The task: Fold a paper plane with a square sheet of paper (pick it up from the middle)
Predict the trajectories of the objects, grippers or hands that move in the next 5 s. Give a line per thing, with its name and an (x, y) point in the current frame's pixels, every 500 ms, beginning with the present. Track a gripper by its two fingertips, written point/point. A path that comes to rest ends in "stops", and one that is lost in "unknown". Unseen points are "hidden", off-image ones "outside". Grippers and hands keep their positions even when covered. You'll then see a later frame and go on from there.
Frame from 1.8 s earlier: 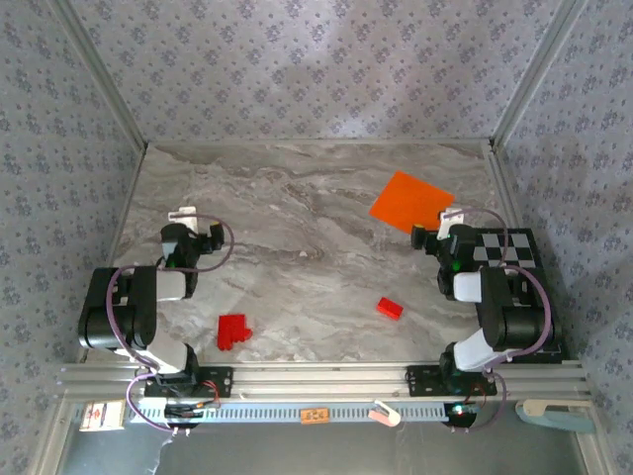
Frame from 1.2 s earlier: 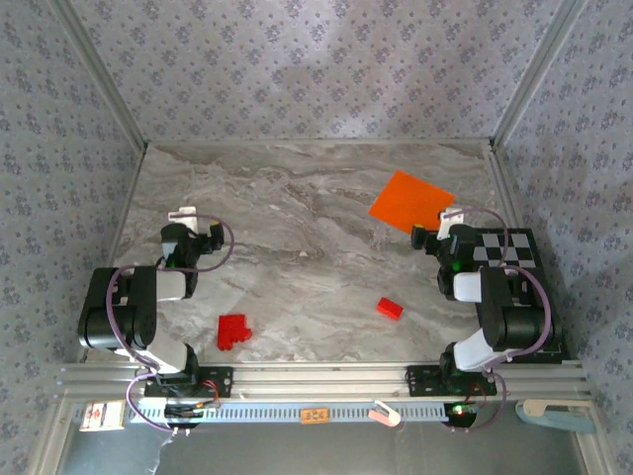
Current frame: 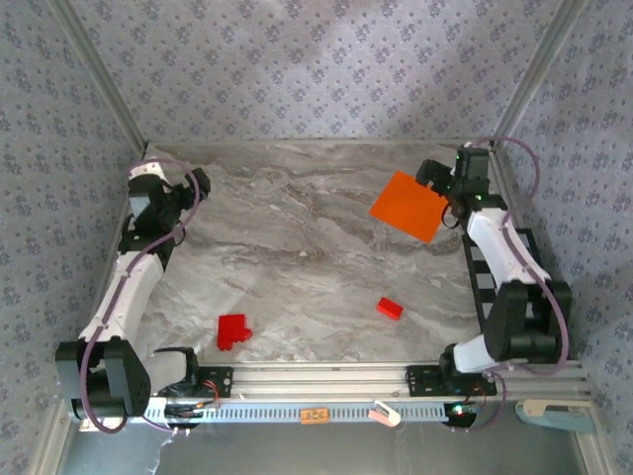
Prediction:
orange square paper sheet: (412, 206) (410, 206) (401, 208) (364, 219) (323, 243) (307, 252) (307, 252) (302, 256) (297, 259) stops
robot's left gripper: (166, 189)/(198, 173) (196, 206)/(223, 191) (200, 208)/(227, 194) (202, 210)/(229, 196) (208, 215)/(235, 201) (258, 231)/(289, 227) (291, 248)/(322, 254) (283, 256)/(316, 258) stops
robot's right gripper: (428, 170)/(460, 185) (402, 183)/(427, 198) (385, 193)/(411, 206) (336, 211)/(363, 218) (288, 236)/(318, 242) (352, 214)/(381, 228) (366, 216)/(394, 231) stops

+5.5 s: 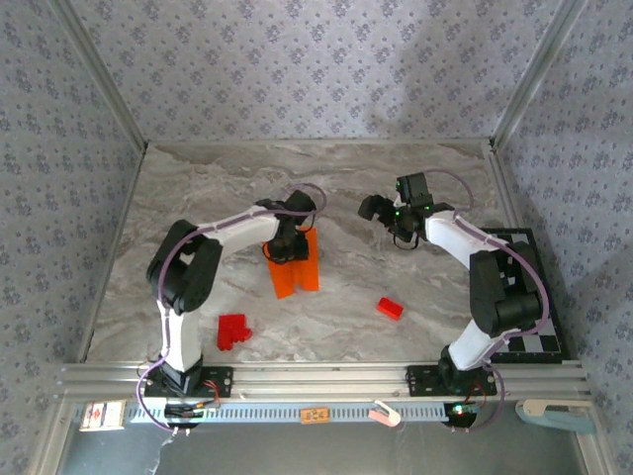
orange square paper sheet: (294, 261) (303, 255) (313, 250) (313, 251) stops
robot's left gripper: (288, 260)/(300, 258) (314, 231)/(318, 229) (309, 247)/(313, 244) (304, 255)/(309, 253) (299, 255)/(311, 250) (289, 256)/(305, 251) stops
robot's right gripper: (364, 212)/(390, 228) (350, 211)/(369, 224) (330, 235)/(337, 239) (321, 245)/(324, 247) (322, 251)/(325, 252) (322, 251)/(324, 252) (331, 235)/(336, 239) (341, 240)/(347, 243) (339, 240)/(345, 244) (335, 243)/(340, 246) (327, 250)/(331, 252)

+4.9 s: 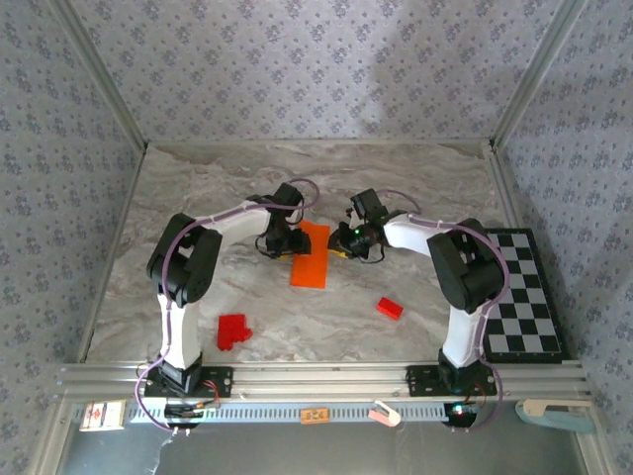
robot's left gripper: (289, 258)/(306, 256) (289, 258)/(305, 256) (289, 257)/(306, 255) (294, 238)/(306, 234) (312, 252)/(315, 251) (300, 261)/(303, 260) (283, 259)/(286, 257) (307, 257)/(310, 256) (285, 259)/(288, 258) (303, 251)/(306, 250) (286, 248)/(289, 247)

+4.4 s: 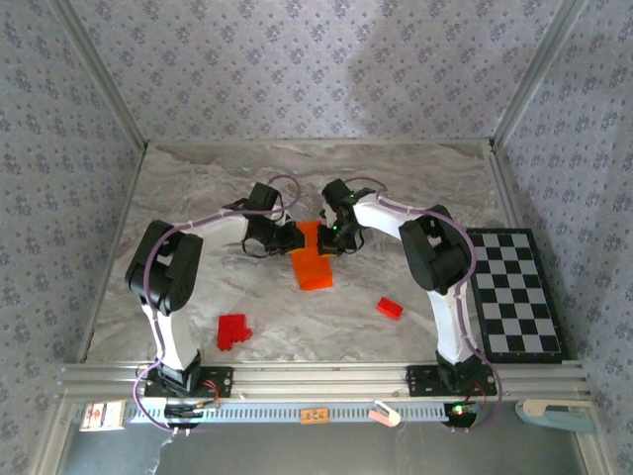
robot's left gripper: (302, 248)/(304, 247) (293, 251)/(296, 249) (292, 236)/(295, 234) (294, 242)/(297, 241) (276, 227)/(279, 226) (299, 233)/(301, 232) (286, 225)/(289, 224) (288, 228)/(291, 226) (302, 259)/(304, 258) (294, 269)/(296, 268) (297, 256)/(299, 255)

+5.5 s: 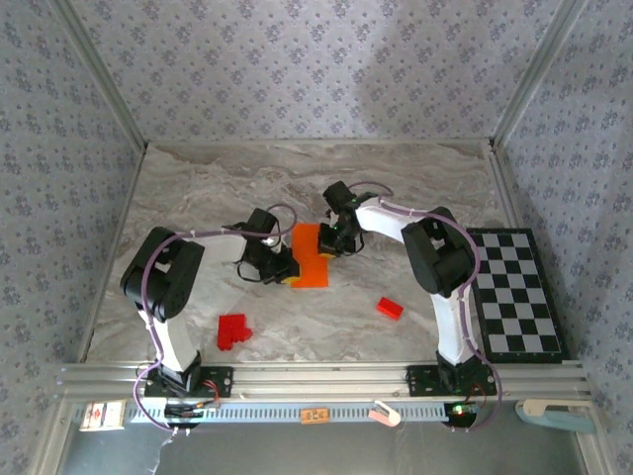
orange square paper sheet: (310, 256) (310, 256) (310, 256) (310, 256) (310, 250) (313, 242) (312, 243) (312, 246) stops
robot's left gripper: (297, 280)/(299, 279) (288, 278)/(290, 277) (300, 280)/(302, 279) (291, 291)/(293, 291) (292, 253)/(296, 251) (297, 235)/(304, 231) (301, 237)/(307, 233) (299, 244)/(305, 240) stops
robot's right gripper: (325, 257)/(326, 258) (325, 257)/(326, 258) (325, 258)/(326, 258) (325, 257)/(326, 258) (324, 246)/(326, 247) (325, 229)/(334, 232) (337, 229)/(347, 234) (330, 257)/(341, 263) (325, 265)/(335, 271) (323, 263)/(329, 268) (319, 258)/(329, 266)

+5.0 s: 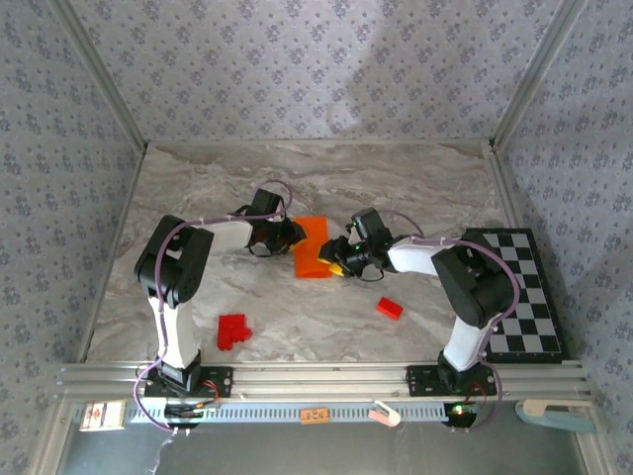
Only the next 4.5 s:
robot's right gripper: (319, 258)/(329, 267) (319, 249)/(328, 258) (322, 260)/(328, 268) (326, 265)/(328, 268) (330, 270)/(330, 270) (333, 270)/(333, 270) (324, 259)/(324, 259) (310, 257)/(311, 258) stops

